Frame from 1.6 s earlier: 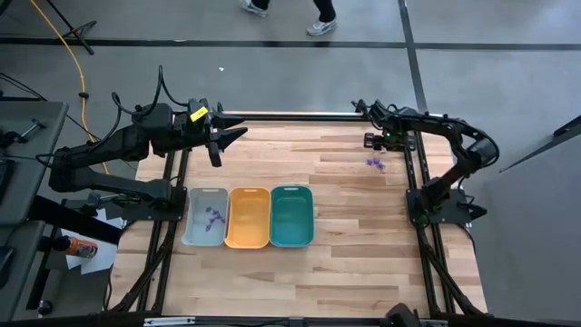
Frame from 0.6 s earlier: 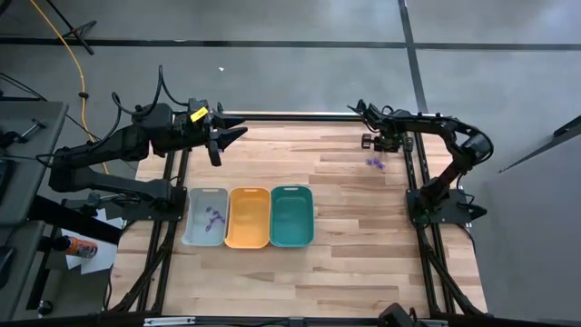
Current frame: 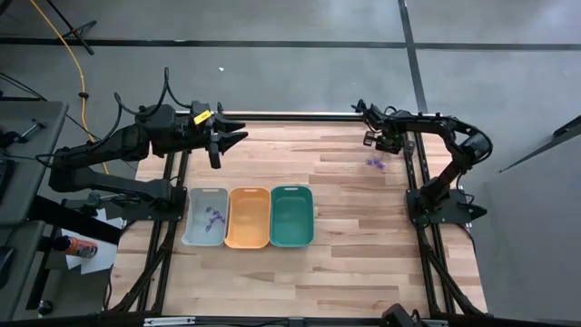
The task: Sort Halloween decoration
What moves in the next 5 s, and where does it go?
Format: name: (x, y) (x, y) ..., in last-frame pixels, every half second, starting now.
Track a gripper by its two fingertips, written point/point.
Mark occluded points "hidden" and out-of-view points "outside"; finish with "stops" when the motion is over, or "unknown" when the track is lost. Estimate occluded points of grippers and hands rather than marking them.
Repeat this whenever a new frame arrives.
small white toy bone: hidden hidden hidden hidden (326, 140) (327, 146) (326, 147) hidden hidden hidden (291, 212)
robot's right gripper: (386, 151)/(390, 153) (386, 155)/(389, 155) (386, 148)/(387, 148) (357, 133)/(358, 133) (326, 143)/(326, 143) (327, 146)/(327, 146) (325, 148)/(325, 148) (298, 169)/(298, 169) (292, 209)/(292, 209) (293, 212)/(293, 209) (297, 211)/(295, 200)

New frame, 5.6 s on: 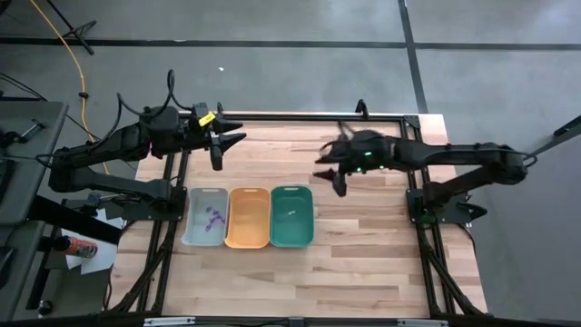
robot's left gripper: (242, 126)/(246, 135) (271, 147)/(270, 155) (270, 141)/(271, 148) (208, 122)/(216, 125) (204, 140)/(212, 141) (205, 144)/(212, 146) (211, 149)/(214, 150) (213, 143)/(213, 143) (238, 115)/(238, 115) (277, 155)/(277, 155) (290, 164)/(290, 164)
robot's right gripper: (313, 172)/(315, 161) (310, 156)/(310, 143) (310, 157)/(310, 145) (310, 157)/(312, 146) (311, 160)/(313, 149) (313, 164)/(314, 153) (313, 164)/(315, 154) (313, 165)/(315, 154) (313, 162)/(315, 152) (310, 159)/(311, 148) (310, 160)/(311, 149)

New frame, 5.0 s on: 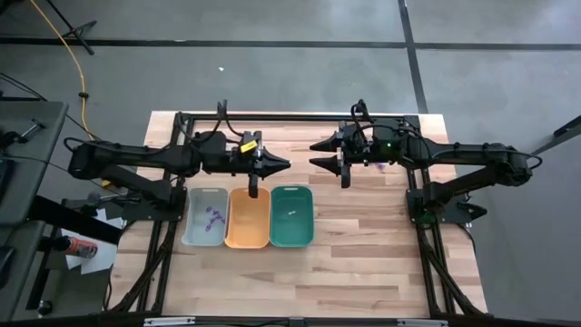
robot's left gripper: (290, 164)/(290, 164) (289, 170)/(289, 170) (292, 198)/(292, 198) (290, 208)/(290, 208) (273, 144)/(273, 144) (258, 155)/(258, 155) (258, 154)/(258, 155) (258, 153)/(258, 153) (265, 157)/(265, 157) stops
robot's right gripper: (310, 160)/(311, 149) (311, 160)/(311, 148) (318, 148)/(319, 137) (318, 148)/(319, 137) (318, 148)/(319, 137) (318, 149)/(319, 137) (309, 152)/(309, 151) (307, 157)/(307, 157) (306, 158)/(306, 158) (306, 158)/(306, 158) (331, 129)/(331, 129)

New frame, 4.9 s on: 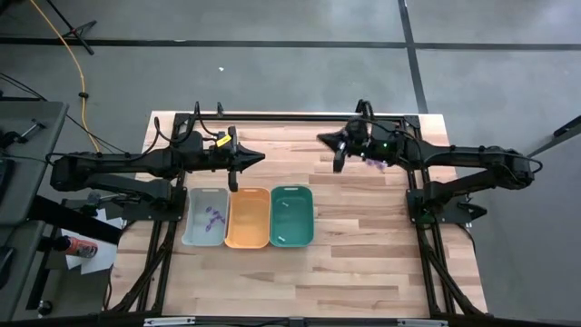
robot's right gripper: (319, 135)/(319, 135) (362, 140)/(362, 140) (369, 146)/(378, 146) (371, 141)/(379, 139) (375, 147)/(383, 143) (371, 150)/(377, 145) (367, 151)/(373, 146) (368, 148)/(374, 143) (371, 143)/(372, 142) (371, 143)/(371, 143) (364, 134)/(364, 134)

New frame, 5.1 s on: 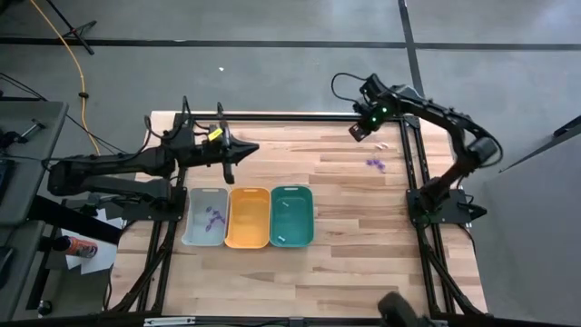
robot's right gripper: (357, 135)/(357, 135) (318, 179)/(318, 179) (296, 156)/(296, 156) (296, 156)/(296, 156) (293, 163)/(293, 163) (285, 203)/(285, 202) (289, 214)/(289, 214) (291, 217)/(291, 213) (301, 207)/(299, 197) (315, 189)/(316, 180) (304, 164)/(305, 154)

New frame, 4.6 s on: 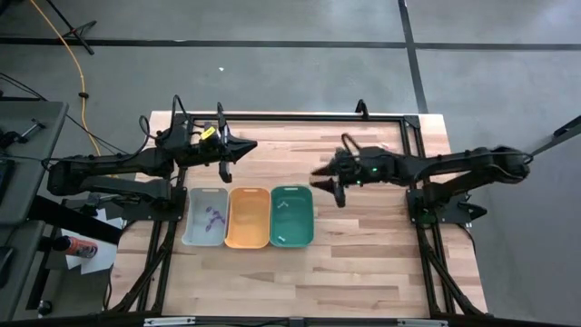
robot's left gripper: (257, 144)/(257, 144) (257, 145)/(257, 145) (258, 153)/(258, 153) (259, 154)/(259, 154) (247, 126)/(247, 127) (208, 130)/(215, 131) (205, 134)/(213, 134) (210, 138)/(216, 138) (211, 139)/(217, 138) (217, 146)/(222, 145) (208, 129)/(213, 127)
robot's right gripper: (310, 182)/(311, 173) (305, 158)/(305, 150) (306, 151)/(306, 151) (306, 153)/(306, 153) (306, 152)/(306, 152) (307, 155)/(307, 155) (307, 157)/(307, 157) (308, 158)/(308, 158) (309, 161)/(309, 161) stops

